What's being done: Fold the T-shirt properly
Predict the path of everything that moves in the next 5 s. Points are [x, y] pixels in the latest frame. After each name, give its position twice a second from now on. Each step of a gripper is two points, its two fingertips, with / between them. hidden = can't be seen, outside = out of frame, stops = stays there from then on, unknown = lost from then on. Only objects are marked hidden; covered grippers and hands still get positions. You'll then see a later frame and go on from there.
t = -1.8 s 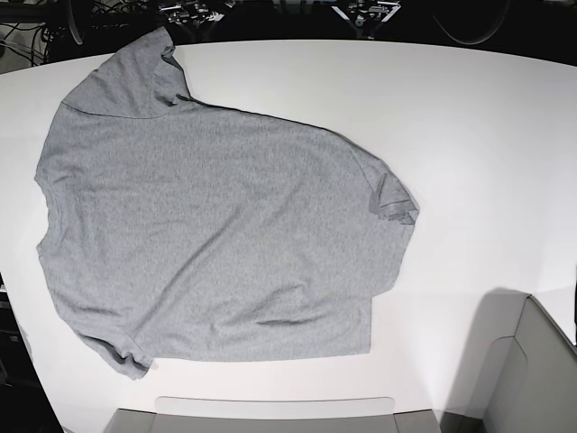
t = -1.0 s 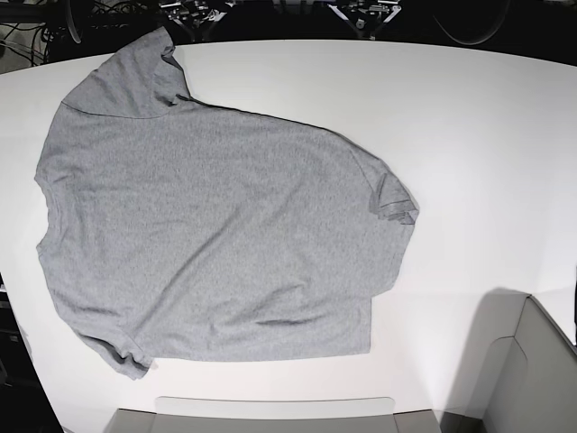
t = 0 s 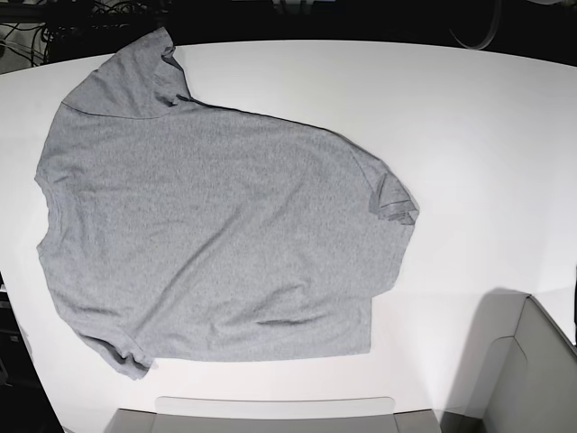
robot's left gripper: outside outside outside outside outside [404, 1]/[397, 1] [405, 9]/[398, 8] [366, 98]/[346, 94] [395, 193]/[371, 196] [390, 188]/[368, 191] [387, 197]/[366, 200]
robot's right gripper: [163, 6]/[162, 6] [165, 18]/[164, 18] [95, 54]/[83, 51] [85, 66]/[80, 59] [76, 74]/[73, 65] [85, 75]/[82, 66] [114, 86]/[109, 78] stops

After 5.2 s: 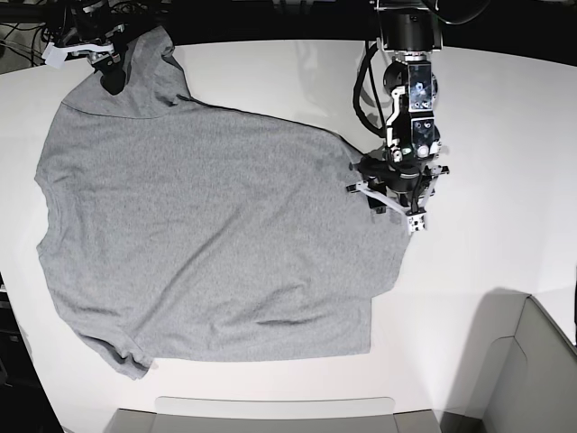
grey T-shirt: [207, 221] [227, 211] [246, 201] [253, 209] [254, 224] [254, 237] [254, 248] [254, 253] stops
robot's left gripper: [382, 197]/[361, 199] [393, 185]/[391, 185] [426, 142]/[424, 142] [436, 150]/[435, 150] [436, 176]/[434, 177] [426, 180]/[424, 181] [425, 203]/[423, 204] [421, 217]/[419, 218] [425, 209]/[423, 210] [439, 216]/[426, 223] [454, 210]/[439, 216]
robot's right gripper: [115, 86]/[110, 78] [114, 81]/[113, 80] [93, 85]/[92, 85] [93, 113]/[92, 113] [91, 153]/[90, 152] [75, 195]/[74, 195] [86, 225]/[86, 225] [103, 247]/[102, 247] [111, 252]/[110, 252] [116, 253]/[103, 253] [115, 252]/[102, 252]

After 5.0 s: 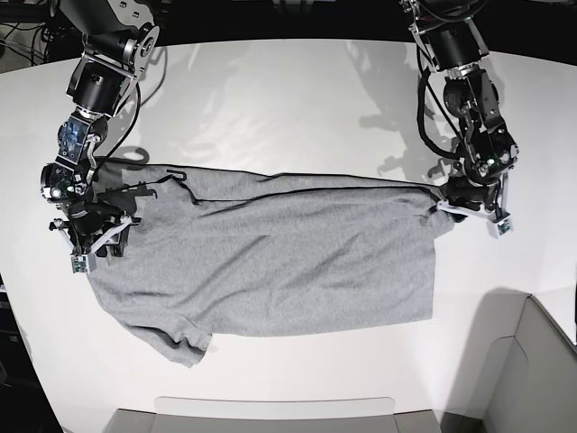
grey T-shirt: [254, 253] [254, 253] [254, 253] [250, 251] [244, 243] [244, 243] [244, 243] [244, 243] [244, 243] [244, 232] [246, 227]
robot's left gripper: [454, 210]/[439, 216] [453, 210]/[436, 212] [385, 195]/[385, 195] [391, 179]/[391, 179] [405, 142]/[405, 142] [420, 188]/[413, 186] [415, 228]/[399, 224] [405, 227]/[404, 227] [409, 198]/[409, 198] [412, 150]/[411, 150] [419, 160]/[418, 160]
robot's right gripper: [115, 252]/[102, 252] [86, 283]/[71, 281] [104, 217]/[99, 216] [96, 195]/[90, 195] [94, 180]/[89, 180] [94, 181]/[89, 181] [92, 184]/[86, 183] [83, 228]/[82, 228] [114, 209]/[114, 209] [113, 189]/[113, 189] [113, 190]/[113, 190]

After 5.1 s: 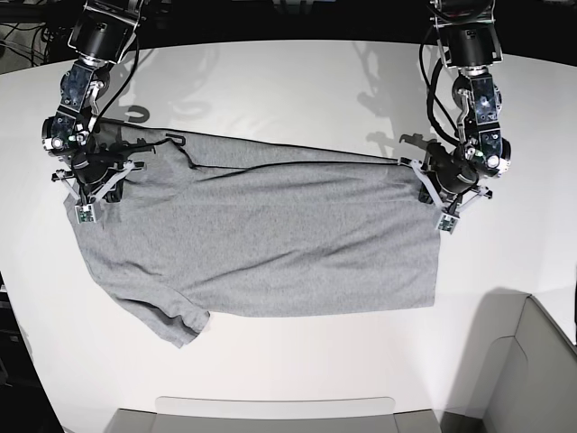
grey T-shirt: [246, 226] [247, 226] [245, 226] [258, 206] [271, 184] [278, 173] stops
robot's left gripper: [424, 165]/[424, 164] [430, 182]/[430, 182] [397, 199]/[397, 199] [407, 131]/[407, 131] [406, 88]/[405, 88] [430, 83]/[430, 83] [444, 104]/[443, 103] [455, 147]/[454, 147] [457, 188]/[457, 187] [449, 191]/[448, 190] [447, 190]/[446, 190]
robot's right gripper: [113, 190]/[113, 190] [113, 190]/[113, 190] [113, 190]/[113, 190] [124, 174]/[124, 174] [130, 149]/[130, 149] [134, 148]/[134, 148] [92, 160]/[92, 160] [72, 192]/[72, 192] [105, 247]/[105, 247] [135, 250]/[135, 250] [136, 201]/[136, 201]

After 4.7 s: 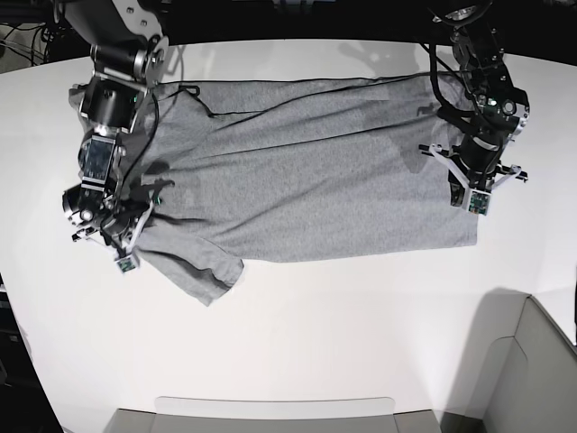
robot's left gripper: [447, 190]/[446, 190] [447, 190]/[446, 190] [446, 191]/[446, 191] [446, 190]/[445, 190] [445, 190]/[445, 190] [462, 254]/[443, 247] [478, 240]/[463, 238] [480, 226]/[465, 224] [471, 230]/[456, 227] [471, 237]/[455, 234] [471, 228]/[455, 225]
robot's right gripper: [133, 227]/[133, 227] [129, 250]/[122, 254] [140, 277]/[121, 285] [164, 270]/[145, 271] [189, 260]/[172, 265] stops

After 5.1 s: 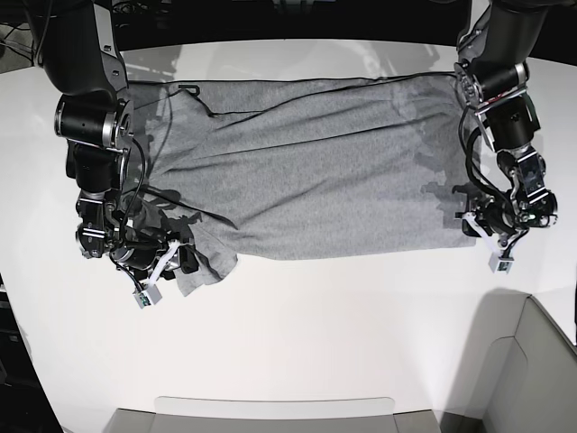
grey T-shirt: [279, 172] [279, 172] [279, 172] [279, 172] [279, 173] [276, 170] [272, 153] [270, 143] [265, 135] [264, 132] [265, 131]
robot's left gripper: [471, 226]/[455, 223] [470, 223]/[455, 219] [469, 223]/[454, 219] [452, 227]/[450, 227] [470, 239]/[468, 239] [469, 217]/[468, 216] [478, 190]/[476, 190] [481, 161]/[480, 160] [477, 125]/[475, 124] [477, 120]/[475, 120] [485, 125]/[473, 119]
robot's right gripper: [189, 258]/[172, 262] [189, 258]/[172, 262] [191, 258]/[174, 263] [191, 259]/[190, 259] [178, 265]/[177, 266] [161, 273]/[160, 274] [129, 248]/[127, 248] [113, 212]/[111, 213] [100, 176]/[98, 176] [113, 142]/[111, 143] [116, 137]/[111, 140]

